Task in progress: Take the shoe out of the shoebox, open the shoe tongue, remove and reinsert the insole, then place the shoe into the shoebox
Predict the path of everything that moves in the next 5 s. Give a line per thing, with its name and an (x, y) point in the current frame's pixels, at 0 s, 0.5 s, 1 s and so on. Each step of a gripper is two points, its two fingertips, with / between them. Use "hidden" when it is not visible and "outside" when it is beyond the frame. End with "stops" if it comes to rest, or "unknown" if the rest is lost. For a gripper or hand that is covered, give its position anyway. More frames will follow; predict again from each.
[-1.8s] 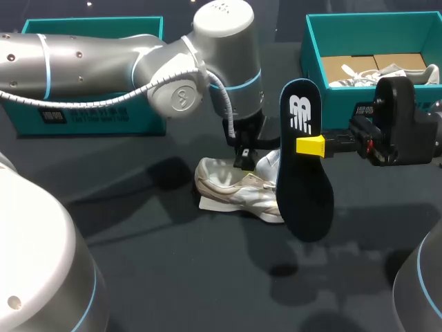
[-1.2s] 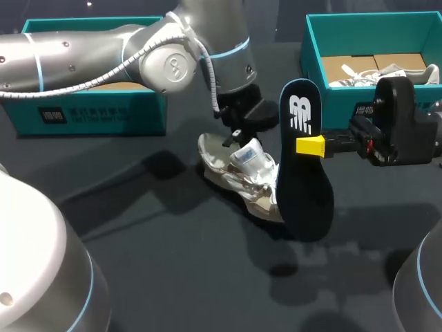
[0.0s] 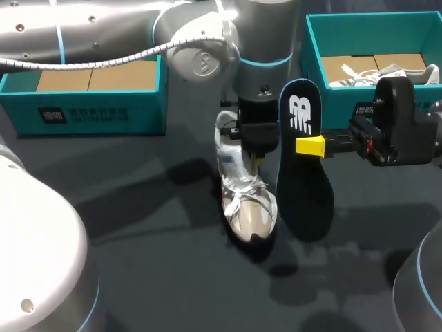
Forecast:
white and beige sneaker: (245, 182) (246, 187) (247, 193) (247, 197) stops
black and blue insole: (304, 163) (304, 163) (304, 163) (304, 163) (304, 163) (304, 163) (304, 163) (304, 163) (307, 154) (311, 132) (309, 112)
robot's left gripper: (251, 166)/(250, 166) (251, 173)/(250, 173) (253, 182)/(252, 182) (266, 182)/(253, 181) (287, 153)/(249, 156) (289, 133)/(251, 141) (276, 101)/(241, 115) (282, 75)/(257, 101) (276, 64)/(259, 95) (270, 56)/(259, 90) (263, 50)/(257, 86)
robot's right gripper: (295, 147)/(294, 146) (295, 147)/(294, 146) (295, 147)/(294, 146) (295, 147)/(294, 146) (295, 147)/(294, 146) (295, 147)/(294, 146) (295, 147)/(294, 146) (295, 147)/(294, 146) (298, 141)/(297, 140) (301, 111)/(301, 111) (309, 77)/(308, 78)

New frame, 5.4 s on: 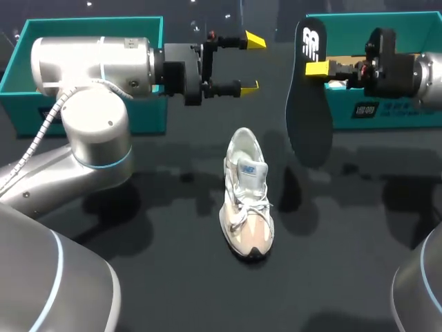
black and blue insole: (309, 96) (312, 89) (304, 87) (298, 86) (293, 85) (287, 82) (284, 77) (264, 86) (254, 83) (253, 75) (250, 70)
robot's left gripper: (264, 49)/(258, 84) (271, 48)/(265, 85) (277, 54)/(269, 90) (279, 60)/(273, 88) (281, 68)/(277, 85) (283, 72)/(280, 85) (281, 77)/(281, 79) (261, 82)/(260, 84) (249, 87)/(249, 90) (250, 83)/(250, 85) (250, 81)/(250, 82)
robot's right gripper: (305, 70)/(304, 71) (307, 56)/(306, 57) (296, 58)/(296, 59) (288, 59)/(288, 61) (285, 59)/(285, 60) (277, 59)/(277, 61) (277, 58)/(277, 65) (304, 55)/(297, 87) (314, 59)/(306, 93) stops

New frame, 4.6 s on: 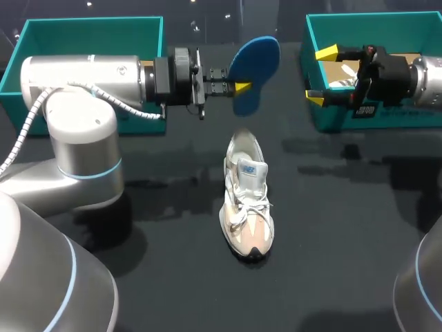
black and blue insole: (253, 73) (249, 69) (248, 76) (246, 82) (248, 89) (251, 95) (253, 98) stops
robot's left gripper: (251, 82)/(251, 84) (249, 79)/(250, 81) (246, 74)/(246, 75) (245, 76)/(245, 76) (250, 82)/(250, 81) (249, 85)/(249, 83) stops
robot's right gripper: (314, 59)/(306, 93) (314, 59)/(306, 92) (314, 59)/(306, 92) (314, 59)/(306, 92) (314, 59)/(306, 92) (314, 60)/(306, 93) (313, 47)/(313, 77) (298, 34)/(312, 62) (275, 42)/(306, 61) (244, 39)/(288, 49) (233, 48)/(281, 47)

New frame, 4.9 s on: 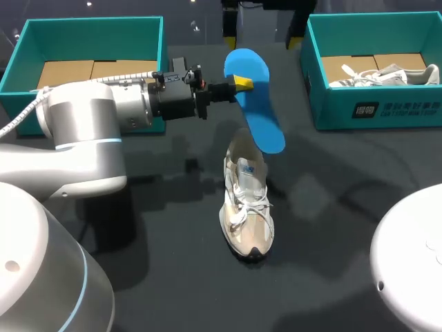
black and blue insole: (254, 98) (254, 98) (254, 98) (254, 98) (254, 99) (254, 99) (254, 99) (252, 94) (245, 73) (240, 62) (238, 49)
robot's left gripper: (252, 87)/(252, 85) (252, 87)/(252, 85) (252, 87)/(252, 85) (252, 87)/(252, 85) (252, 87)/(252, 85) (252, 87)/(252, 85) (252, 87)/(252, 85) (251, 84)/(251, 82) (244, 67)/(244, 66) (239, 60)/(239, 60) (239, 53)/(240, 54)
robot's right gripper: (233, 49)/(281, 48) (230, 48)/(278, 44) (238, 42)/(286, 45) (265, 46)/(311, 58) (288, 57)/(329, 76) (300, 62)/(329, 87) (308, 64)/(319, 98) (313, 70)/(311, 107) stops

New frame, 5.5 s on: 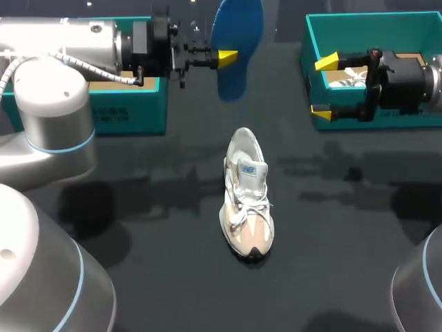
black and blue insole: (236, 44) (237, 52) (238, 60) (239, 68) (248, 69) (256, 71) (262, 72) (265, 73) (269, 74) (275, 73) (275, 70)
robot's left gripper: (236, 55)/(236, 57) (234, 63)/(234, 65) (237, 65)/(236, 68) (237, 67)/(237, 69) (243, 70)/(242, 72) (256, 71)/(256, 73) (261, 71)/(261, 73) (264, 71)/(263, 73) (257, 68)/(254, 83) (234, 58)/(225, 95) (219, 54)/(212, 97)
robot's right gripper: (314, 70)/(311, 107) (314, 70)/(310, 107) (314, 70)/(311, 107) (314, 70)/(310, 107) (304, 70)/(299, 105) (280, 72)/(277, 104) (264, 79)/(263, 94) (257, 83)/(257, 90) (263, 87)/(262, 88) (268, 87)/(268, 88) (274, 77)/(274, 78)

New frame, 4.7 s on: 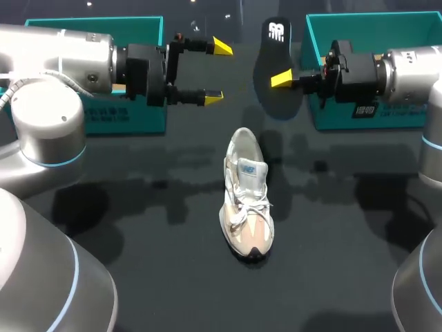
black and blue insole: (277, 72) (274, 68) (271, 64) (269, 60) (263, 64) (258, 67) (257, 71) (255, 78) (255, 87) (253, 90) (249, 94)
robot's left gripper: (230, 56)/(222, 94) (213, 53)/(204, 97) (207, 53)/(197, 96) (200, 66)/(194, 104) (200, 87)/(199, 118) (205, 106)/(209, 133) (208, 120)/(207, 147) (214, 127)/(210, 152) (216, 137)/(210, 165) (213, 140)/(209, 169) (219, 142)/(214, 170)
robot's right gripper: (270, 84)/(270, 86) (273, 77)/(273, 78) (273, 75)/(273, 77) (261, 78)/(261, 79) (260, 82)/(260, 83) (251, 87)/(251, 87) (250, 94)/(250, 94) (247, 96)/(247, 97) (245, 108)/(245, 108) (244, 110)/(244, 110) (240, 115)/(240, 115)

